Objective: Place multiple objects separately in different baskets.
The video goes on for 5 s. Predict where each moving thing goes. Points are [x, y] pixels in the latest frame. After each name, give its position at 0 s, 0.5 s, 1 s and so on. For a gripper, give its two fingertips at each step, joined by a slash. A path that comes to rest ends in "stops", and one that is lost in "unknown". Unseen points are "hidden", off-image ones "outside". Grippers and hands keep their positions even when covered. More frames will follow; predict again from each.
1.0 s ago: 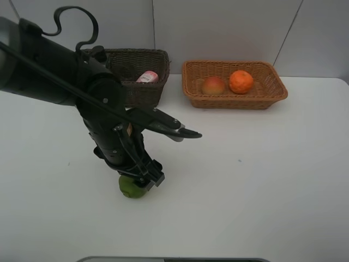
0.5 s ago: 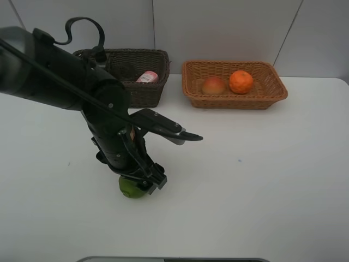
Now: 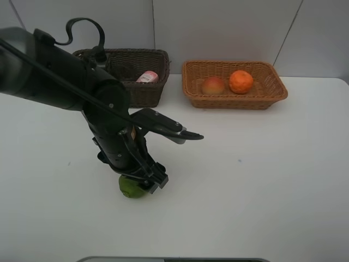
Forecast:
green mango: [133, 185] [133, 185] [133, 185] [133, 185] [132, 186] [131, 186] [134, 175] [154, 129] [192, 74] [208, 56] [210, 59]
black robot gripper: [123, 176]/[152, 192] [123, 179]/[151, 194] [122, 181]/[150, 197] [122, 182]/[147, 196] [121, 183]/[145, 196] [121, 183]/[145, 196] [123, 172]/[148, 185] [142, 127]/[169, 139] [180, 72]/[207, 80] [198, 56]/[220, 65] [203, 61]/[218, 74]

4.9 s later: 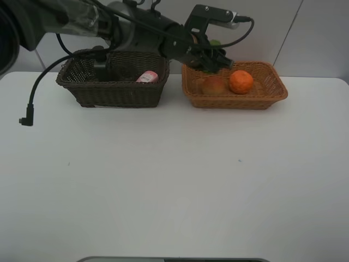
green mango: [210, 55] [209, 68] [206, 75] [201, 83] stops
black robot gripper: [203, 57]/[219, 69] [202, 71]/[216, 84] [199, 76]/[215, 87] [197, 70]/[218, 78] [155, 50]/[182, 57] [50, 42]/[90, 44] [6, 80]/[17, 82] outside outside outside outside

